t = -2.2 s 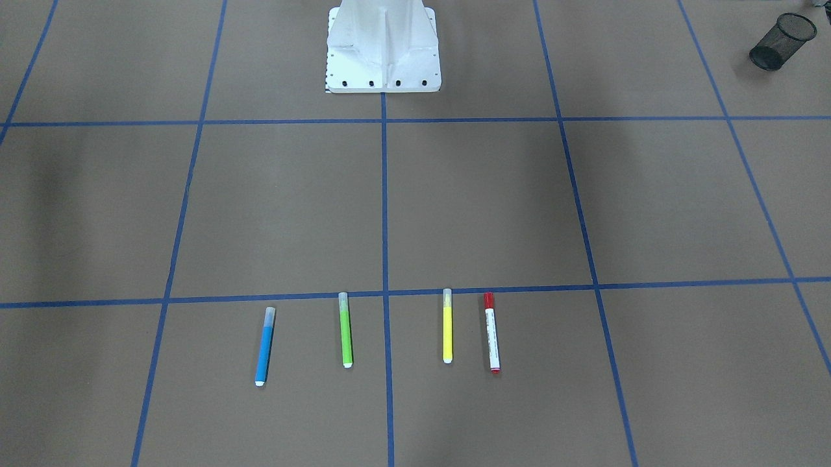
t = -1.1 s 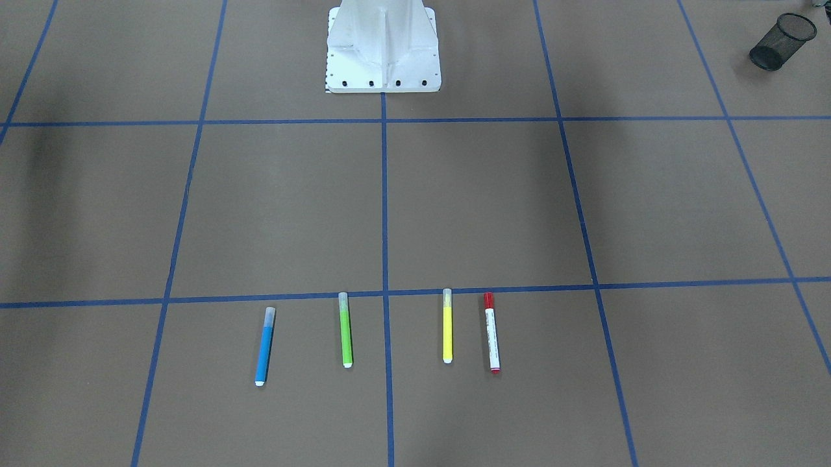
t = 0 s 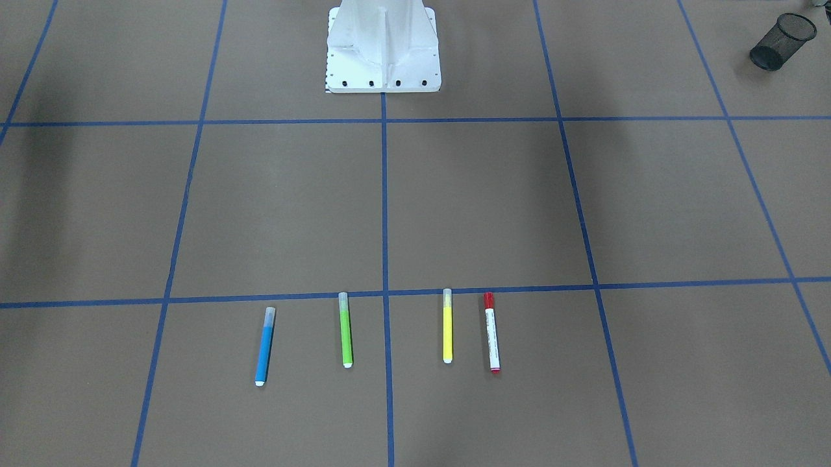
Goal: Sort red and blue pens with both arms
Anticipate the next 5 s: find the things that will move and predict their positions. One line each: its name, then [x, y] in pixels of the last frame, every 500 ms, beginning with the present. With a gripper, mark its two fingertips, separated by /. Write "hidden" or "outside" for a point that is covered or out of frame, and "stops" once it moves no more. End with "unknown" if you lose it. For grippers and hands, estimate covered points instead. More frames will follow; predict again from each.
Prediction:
robot's left gripper: outside outside [790, 191]/[739, 174] [681, 240]/[630, 230] [593, 297]/[544, 288] [550, 324]/[501, 316] [533, 344]/[485, 340] [519, 352]/[478, 350] [511, 355]/[478, 354] [505, 355]/[478, 354] [496, 356]/[485, 356]

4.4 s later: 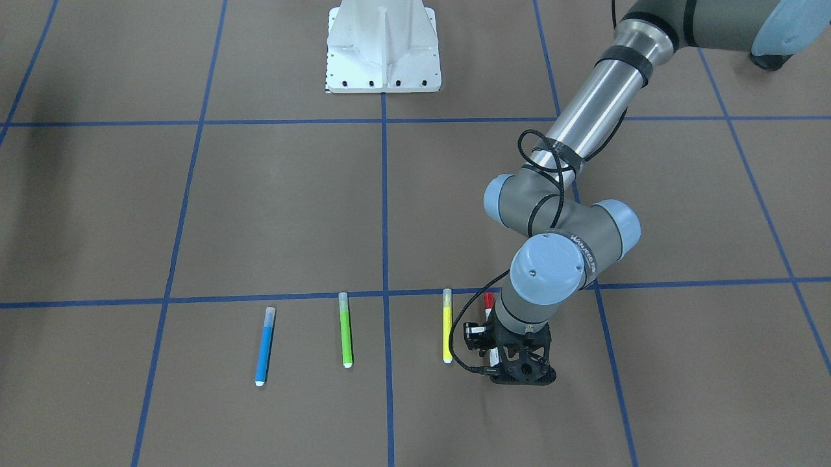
red and white marker pen: [492, 332] [486, 331] [479, 330] [473, 329] [547, 303] [627, 275] [755, 231] [806, 200] hidden hidden hidden
robot's left gripper: [507, 355]/[478, 354] [499, 356]/[482, 355] [492, 357]/[483, 356] [477, 355]/[467, 355] [512, 337]/[502, 337] [617, 303]/[608, 303] [758, 258]/[750, 259] outside/[825, 214] outside outside outside

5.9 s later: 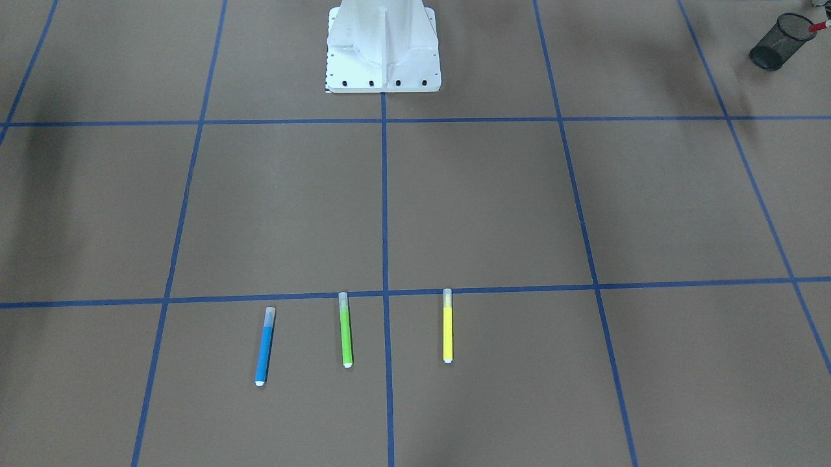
red and white marker pen: [830, 23] [829, 22] [828, 21] [827, 20] [825, 19] [823, 16] [820, 14] [816, 13] [808, 22] [800, 31] [793, 38]

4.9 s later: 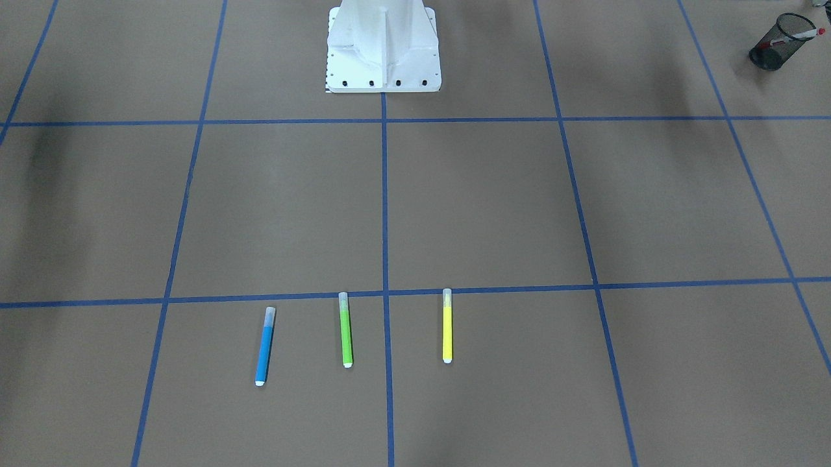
blue marker pen: [265, 346] [265, 346] [265, 346] [265, 346] [265, 346] [265, 346] [264, 347] [262, 348] [261, 350] [226, 341] [157, 320]
robot's left gripper: outside outside outside outside outside/[813, 215] outside/[796, 218] stops
robot's right gripper: outside outside [25, 220]/outside [151, 285]/[95, 287] [237, 338]/[182, 336] [267, 372]/[217, 367] [272, 368]/[229, 364] [265, 367]/[239, 365] [258, 367]/[248, 366] [236, 371]/[226, 371] [159, 343]/[149, 343]

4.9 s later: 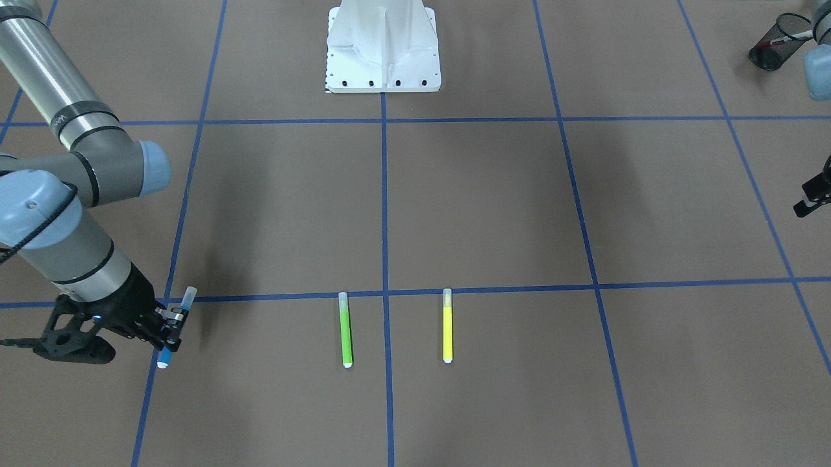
blue marker pen: [177, 327] [78, 291] hidden hidden hidden hidden hidden hidden hidden hidden hidden
robot's right gripper: [176, 352]/[166, 351] [60, 307]/[50, 306] outside outside outside outside outside outside outside outside outside

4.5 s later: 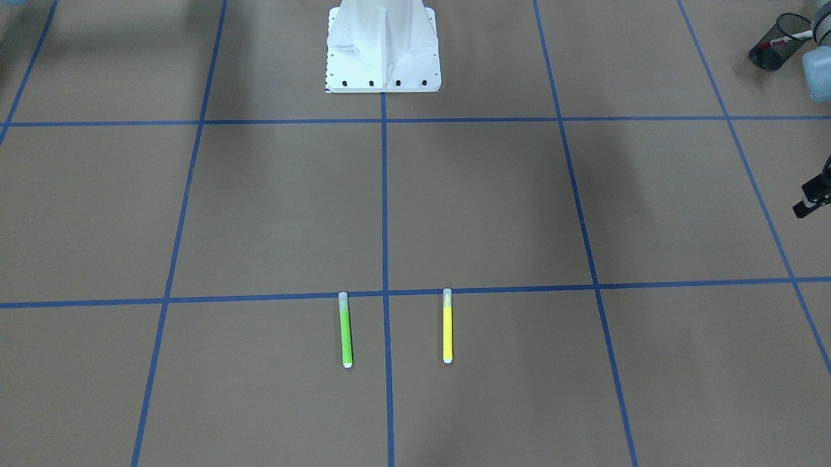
robot's left gripper: outside/[797, 215] outside/[797, 215] outside/[797, 215] outside/[797, 216] outside/[796, 216] outside/[796, 217] outside/[797, 219] outside/[809, 235] outside/[813, 251] outside/[830, 242] outside

